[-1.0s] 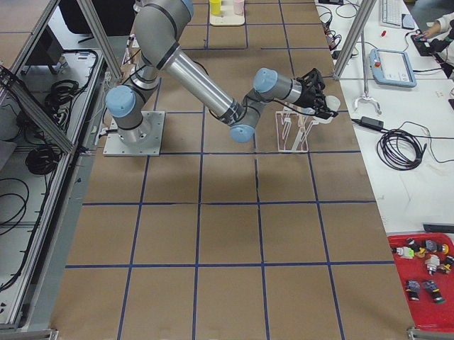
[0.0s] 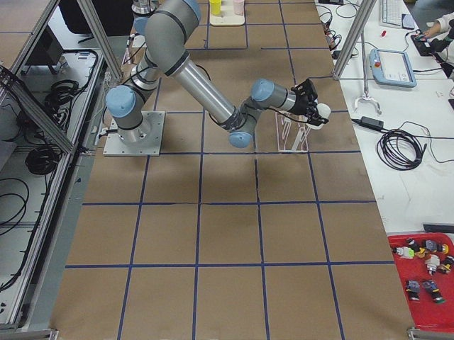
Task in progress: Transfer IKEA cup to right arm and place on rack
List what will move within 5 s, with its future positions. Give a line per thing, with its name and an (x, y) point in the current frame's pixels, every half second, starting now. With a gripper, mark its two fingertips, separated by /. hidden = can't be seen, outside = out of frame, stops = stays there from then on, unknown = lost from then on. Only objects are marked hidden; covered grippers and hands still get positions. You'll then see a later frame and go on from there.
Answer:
white cup: (319, 116) (317, 121) (314, 126) stops
robot's right gripper: (323, 111)/(327, 122) (320, 111)/(324, 122) (319, 107)/(325, 122) (317, 100)/(322, 116) (294, 82)/(297, 100) (270, 67)/(272, 84) (254, 46)/(258, 61) (249, 42)/(254, 57) (242, 44)/(246, 58) (239, 46)/(243, 60) (239, 46)/(243, 60)

